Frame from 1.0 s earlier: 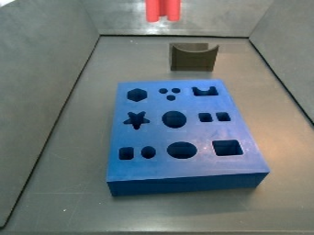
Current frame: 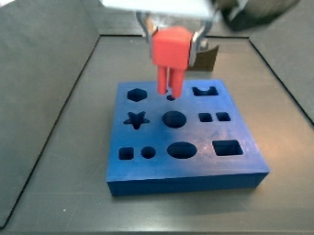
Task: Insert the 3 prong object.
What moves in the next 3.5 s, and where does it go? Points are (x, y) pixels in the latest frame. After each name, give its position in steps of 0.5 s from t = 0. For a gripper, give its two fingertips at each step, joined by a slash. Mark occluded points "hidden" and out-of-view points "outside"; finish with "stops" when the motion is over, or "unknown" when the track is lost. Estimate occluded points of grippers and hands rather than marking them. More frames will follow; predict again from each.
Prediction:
red three-prong peg: (171, 57) (173, 68) (170, 68) (170, 67) (171, 66) (171, 67) (170, 76) (169, 86)
gripper: (183, 62)/(161, 57) (184, 73)/(164, 67) (181, 72)/(164, 65) (179, 71)/(166, 61) (178, 70)/(167, 60) (178, 70)/(168, 60) (177, 82)/(166, 72) (175, 92)/(164, 82)

